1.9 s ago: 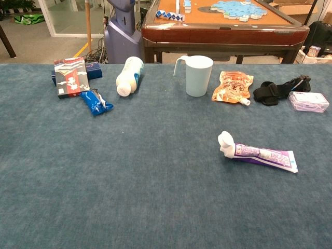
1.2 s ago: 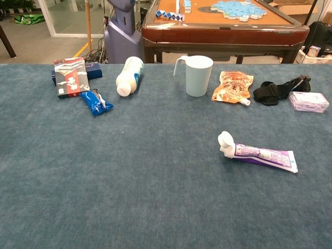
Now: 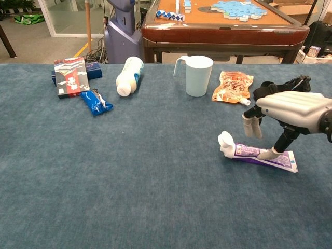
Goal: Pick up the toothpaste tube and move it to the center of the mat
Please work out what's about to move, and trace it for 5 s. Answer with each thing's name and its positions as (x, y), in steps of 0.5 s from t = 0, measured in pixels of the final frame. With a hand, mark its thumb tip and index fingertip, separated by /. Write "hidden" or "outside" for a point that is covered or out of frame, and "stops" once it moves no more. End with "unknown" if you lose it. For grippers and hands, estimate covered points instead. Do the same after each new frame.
purple and white toothpaste tube: (258, 155) (258, 155) (256, 153) (254, 144) (251, 121) (227, 111) (210, 109) (209, 107) (210, 104) (208, 99) (209, 96)
left robot hand: outside outside outside outside (13, 88)/(34, 54) (76, 104)/(113, 76) (123, 117)/(169, 93) (128, 122)/(172, 98) (120, 123)/(161, 99) (118, 119)/(157, 96) (99, 102)/(131, 73)
right robot hand: (258, 157)/(249, 136) (250, 163)/(246, 146) (247, 158)/(245, 145) (245, 149)/(243, 135) (241, 126)/(236, 112) (219, 117)/(213, 104) (203, 115)/(196, 101) (202, 114)/(195, 101) (203, 110)/(197, 97) (202, 104)/(196, 90) (202, 99)/(197, 85)

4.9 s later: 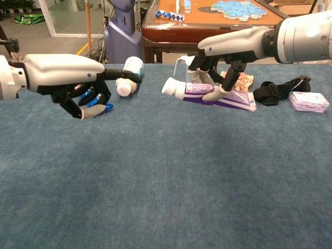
purple and white toothpaste tube: (210, 95) (205, 100) (175, 109) (132, 108) (119, 101) (112, 100) (106, 100) (135, 115) (159, 139) (142, 150) (143, 150)
left robot hand: (105, 107)/(141, 81) (75, 81)/(92, 41) (47, 0)/(89, 21) (83, 0)/(109, 21) (98, 1)/(116, 21) (105, 2)/(123, 23) (109, 1)/(128, 22) (101, 2)/(118, 21) (80, 11)/(100, 26) (59, 13)/(76, 19) (23, 77)/(27, 20)
right robot hand: (203, 99)/(198, 85) (199, 103)/(196, 87) (167, 111)/(168, 93) (124, 110)/(127, 92) (110, 101)/(116, 86) (103, 100)/(110, 85) (97, 99)/(106, 84) (126, 116)/(128, 101) (156, 142)/(150, 126) (172, 103)/(148, 67) (283, 84)/(274, 70)

